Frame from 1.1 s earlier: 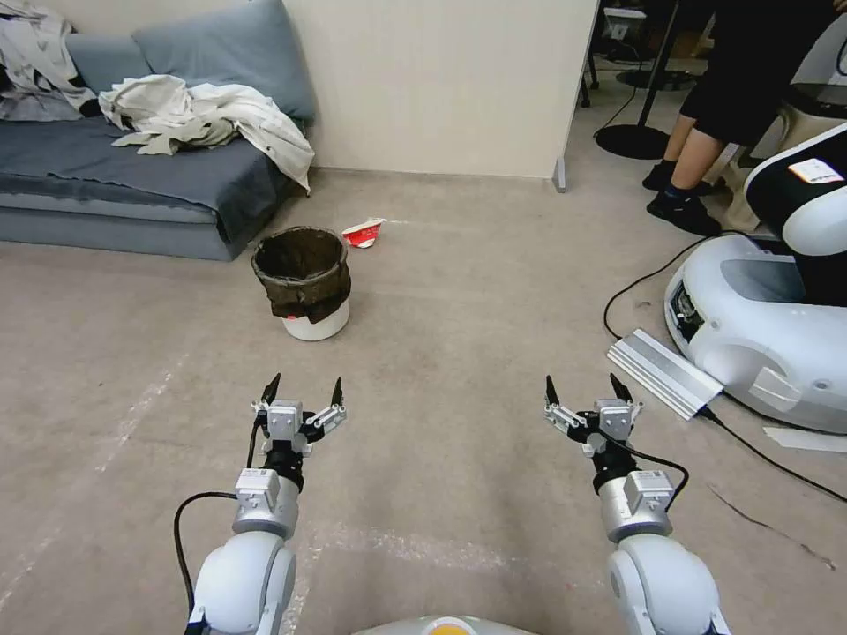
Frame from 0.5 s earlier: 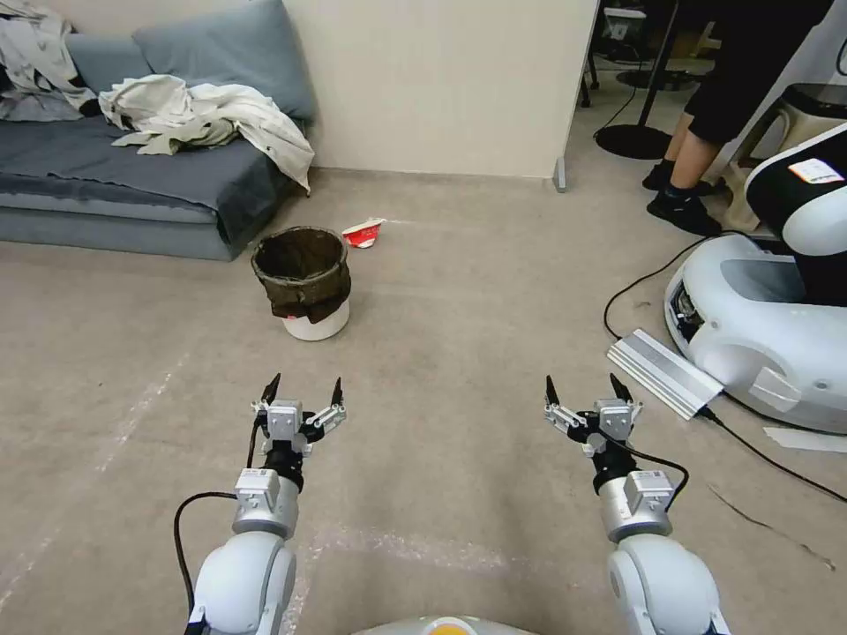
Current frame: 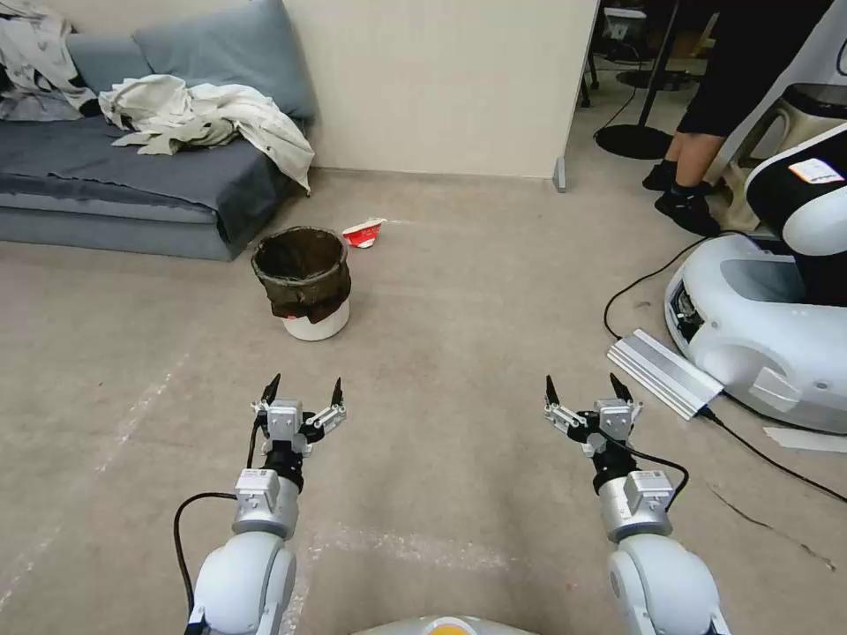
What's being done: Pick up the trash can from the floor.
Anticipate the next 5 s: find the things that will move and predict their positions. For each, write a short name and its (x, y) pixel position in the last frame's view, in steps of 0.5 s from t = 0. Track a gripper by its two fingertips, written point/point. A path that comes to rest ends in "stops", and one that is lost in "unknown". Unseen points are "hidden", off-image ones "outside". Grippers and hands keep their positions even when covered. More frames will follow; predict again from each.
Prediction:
white trash can with black liner: (304, 282) (304, 282) (304, 282) (309, 281) (331, 278) (360, 276) (389, 275) (386, 296) (383, 318) (380, 348) (378, 380)
robot's left gripper: (281, 374)/(342, 377) (254, 326)/(333, 331) (241, 343)/(318, 346) stops
robot's right gripper: (612, 368)/(548, 371) (632, 331)/(556, 331) (626, 346)/(554, 348) (629, 348)/(557, 348) (629, 349)/(557, 349) (627, 349)/(555, 348) (624, 349)/(553, 349) (623, 348)/(552, 349) (620, 349)/(549, 349) stops

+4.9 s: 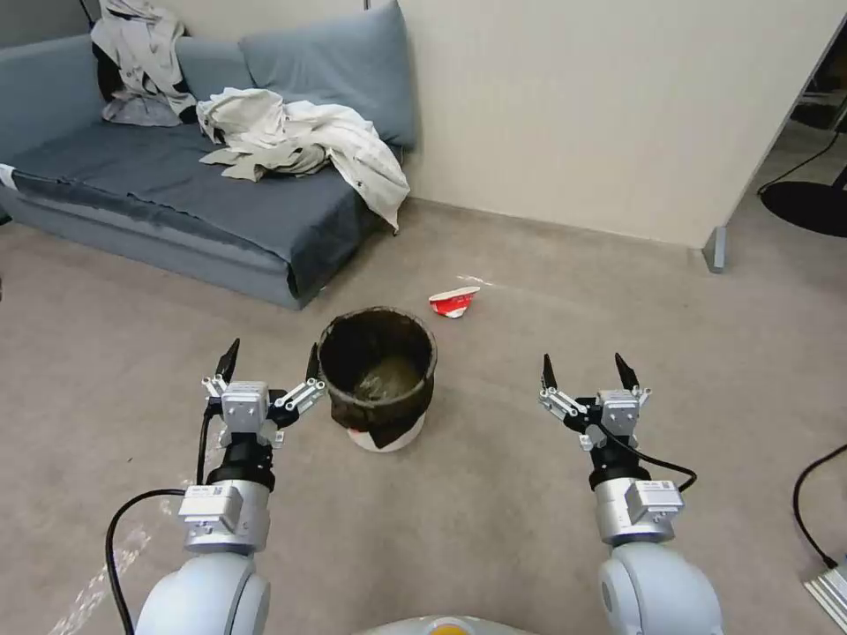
white trash can with black liner: (379, 377) (377, 394) (376, 401) (376, 401) (376, 401) (376, 401) (371, 402) (369, 398) (372, 392) (375, 385) (381, 374)
robot's left gripper: (240, 341)/(318, 344) (237, 341)/(310, 343) (265, 351)/(325, 354) (281, 360)/(335, 359) (288, 360)/(339, 360) (289, 372)/(339, 372) (293, 384)/(340, 384) (310, 385)/(328, 385) (316, 379)/(320, 378) (314, 356)/(317, 356) (315, 321)/(317, 321)
robot's right gripper: (617, 351)/(547, 352) (618, 351)/(548, 352) (618, 346)/(548, 345) (608, 345)/(540, 346) stops

